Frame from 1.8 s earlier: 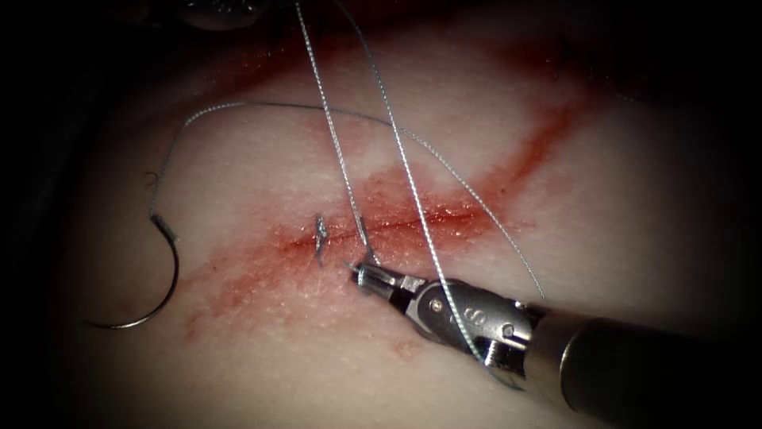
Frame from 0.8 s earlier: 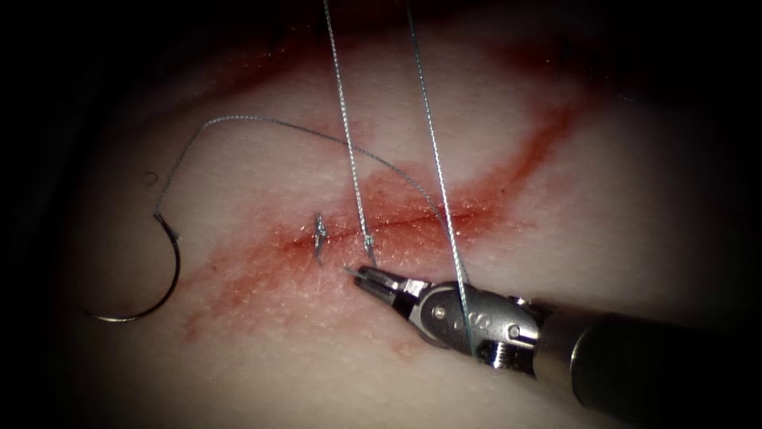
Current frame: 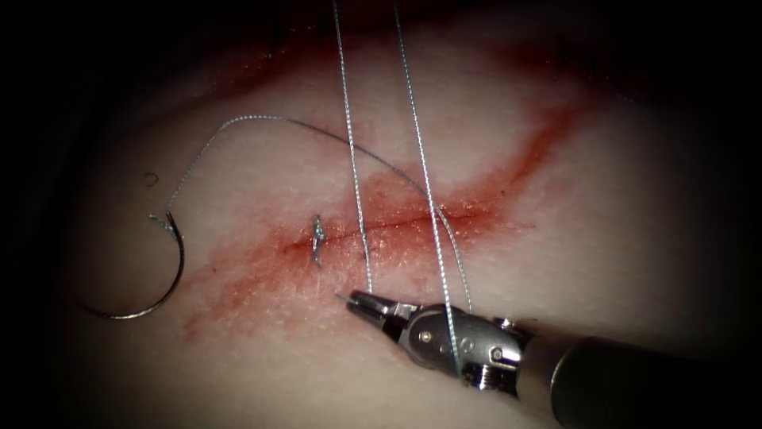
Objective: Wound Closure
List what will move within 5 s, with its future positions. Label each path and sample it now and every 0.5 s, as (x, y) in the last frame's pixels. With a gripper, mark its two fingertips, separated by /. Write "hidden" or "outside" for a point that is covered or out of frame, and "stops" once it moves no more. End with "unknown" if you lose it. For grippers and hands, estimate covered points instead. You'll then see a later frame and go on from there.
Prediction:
blue-green suture thread: (358, 170) (358, 174) (369, 187) (375, 220) (344, 225) (334, 228) (333, 229) (342, 230) (352, 233) (361, 237) (366, 245)
left gripper: outside outside outside (325, 75)/(327, 89) (315, 210)/(315, 226) (334, 301)/(333, 317) (334, 311)/(331, 327) (329, 279)/(328, 293) (327, 241)/(325, 253) (336, 221)/(335, 233) (347, 216)/(345, 229)
right gripper: (352, 294)/(346, 306) (351, 306)/(345, 318) (373, 291)/(363, 352) (377, 292)/(380, 359) (332, 280)/(337, 321) (270, 235)/(272, 252) (256, 183)/(258, 197) (286, 178)/(289, 193) (321, 189)/(325, 204) (359, 255)/(367, 269) (395, 309)/(411, 318)

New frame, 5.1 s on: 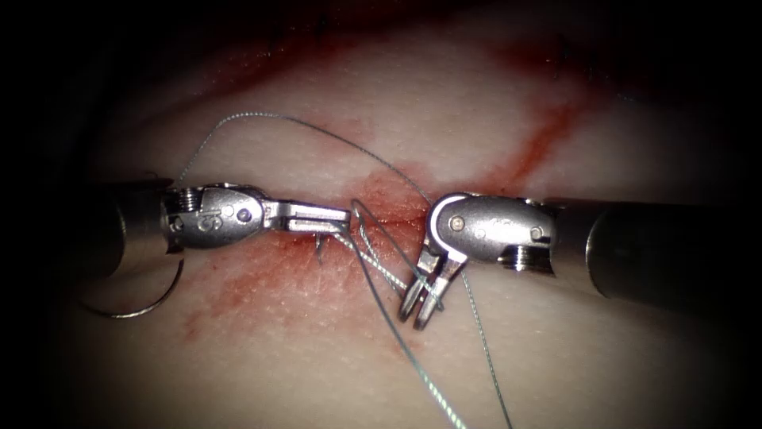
left gripper: (349, 216)/(348, 229) (348, 224)/(347, 237) (347, 233)/(346, 245) (351, 273)/(349, 285) (361, 359)/(360, 372) outside outside outside outside outside outside
right gripper: (401, 319)/(419, 328) (395, 314)/(410, 321) (389, 308)/(402, 315) (382, 301)/(393, 307) (373, 289)/(383, 296) (353, 248)/(363, 255) (340, 201)/(349, 209) (330, 178)/(338, 187) (326, 178)/(333, 187) (336, 156)/(358, 200) (343, 168)/(368, 229)

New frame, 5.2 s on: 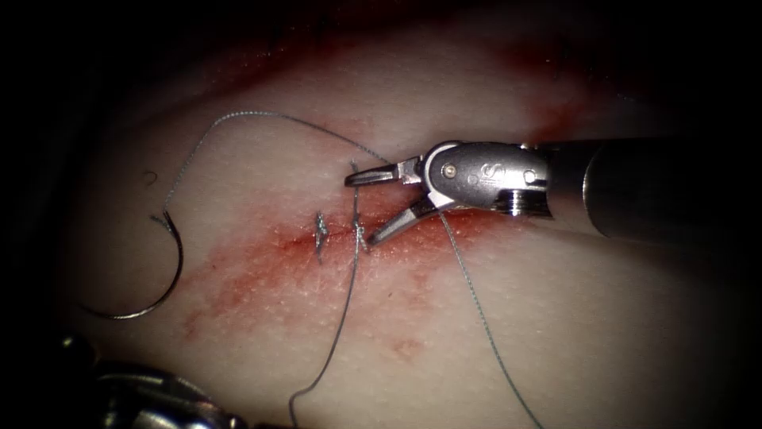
blue-green suture thread: (354, 241) (351, 238) (345, 241) (339, 244) (331, 235) (328, 228) (337, 226) (356, 233) (366, 238) (371, 241) (377, 244)
left gripper: outside (350, 349)/(349, 371) (320, 281)/(319, 301) (289, 213)/(288, 232) (250, 198)/(249, 215) (242, 210)/(240, 225) (311, 242)/(310, 256) (364, 259)/(363, 273) (376, 260)/(375, 274) (379, 258)/(379, 272) (382, 258)/(382, 271)
right gripper: (345, 181)/(368, 244) (287, 262)/(292, 274) (262, 277)/(267, 289) (237, 291)/(243, 304) (236, 243)/(238, 257) (258, 219)/(258, 234) (277, 187)/(280, 208) (290, 181)/(307, 242) (314, 178)/(319, 234) (343, 175)/(327, 213) (364, 173)/(335, 195)

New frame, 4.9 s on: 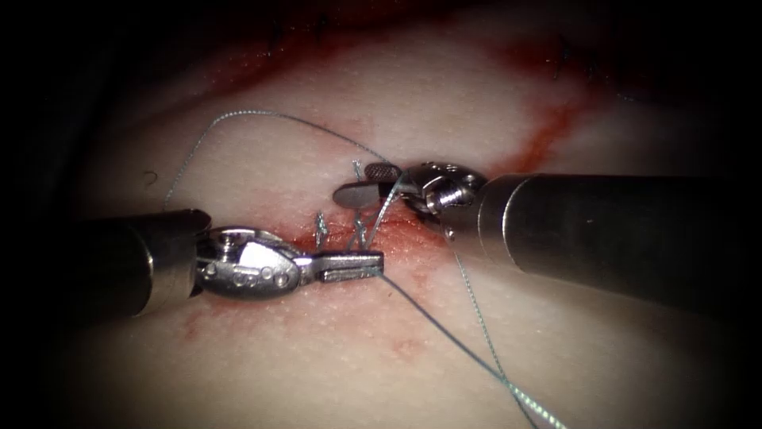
blue-green suture thread: (376, 244) (378, 244) (381, 244) (390, 234) (397, 218) (391, 185) (373, 172) (367, 172) (364, 173) (363, 177) (368, 184)
left gripper: (382, 257)/(382, 271) (382, 258)/(382, 272) (382, 258)/(382, 273) (335, 201)/(336, 214) (292, 124)/(293, 134) (309, 21)/(311, 26) outside outside outside outside outside
right gripper: (366, 172)/(333, 195) (358, 178)/(340, 194) (351, 185)/(347, 192) (355, 187)/(352, 194) (361, 200)/(357, 208) (366, 256)/(362, 266) (364, 284)/(361, 296) (363, 294)/(360, 306) (364, 303)/(360, 313) (366, 314)/(363, 325) (378, 303)/(374, 332)

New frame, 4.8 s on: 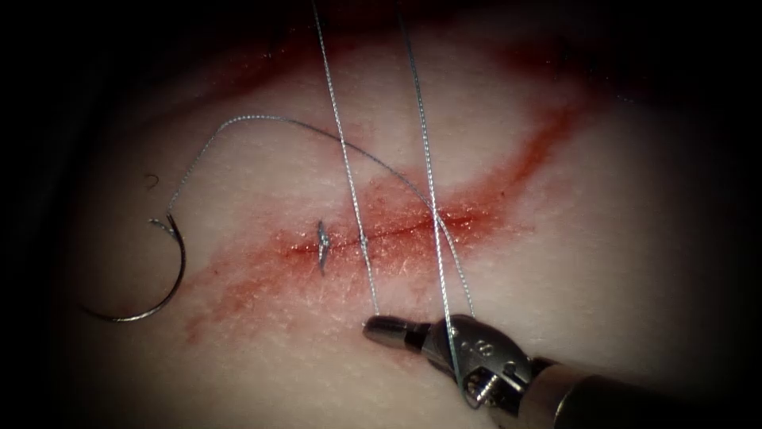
blue-green suture thread: (362, 179) (378, 192) (399, 200) (416, 203) (419, 203) (423, 203) (433, 203) (443, 203) (450, 203) (465, 195) (475, 214)
left gripper: outside outside outside outside outside outside outside (386, 0)/(392, 8) (409, 0)/(416, 11) (500, 0)/(507, 6) (526, 68)/(530, 77)
right gripper: (368, 321)/(364, 331) (394, 278)/(389, 334) (361, 215)/(354, 278) (334, 183)/(323, 243) (334, 189)/(325, 251) (331, 188)/(322, 251) (319, 178)/(310, 238) (307, 168)/(298, 225) (312, 174)/(307, 221) (410, 144)/(405, 197) (540, 100)/(536, 131)

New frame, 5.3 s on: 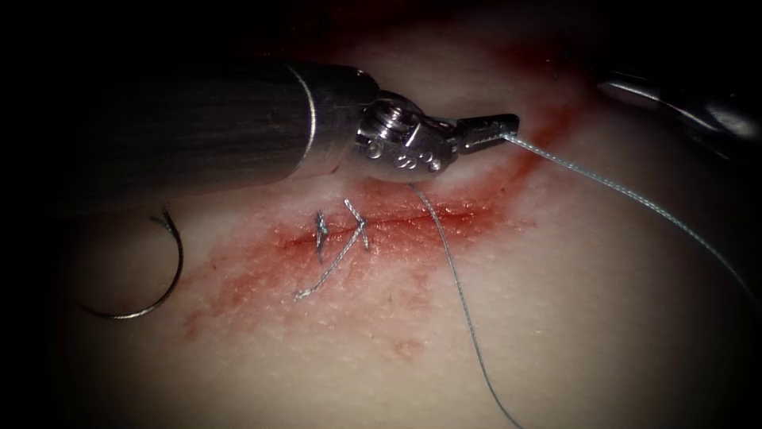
blue-green suture thread: (479, 232) (417, 238) (423, 214) (418, 207) (414, 199) stops
left gripper: (517, 119)/(518, 132) (510, 37)/(508, 136) (433, 38)/(457, 164) (388, 125)/(410, 224) (344, 212)/(363, 285) (316, 272)/(327, 309) (323, 277)/(325, 285) (334, 269)/(335, 279) (350, 267)/(351, 277) (357, 270)/(359, 280) (361, 274)/(363, 284)
right gripper: (601, 79)/(599, 88) (585, 75)/(581, 87) (514, 107)/(511, 122) (475, 134)/(472, 173) (437, 161)/(434, 224) (404, 188)/(404, 264) (376, 214)/(382, 282) (348, 212)/(351, 270) (324, 210)/(330, 268) (310, 217)/(313, 255) (298, 226)/(296, 240)

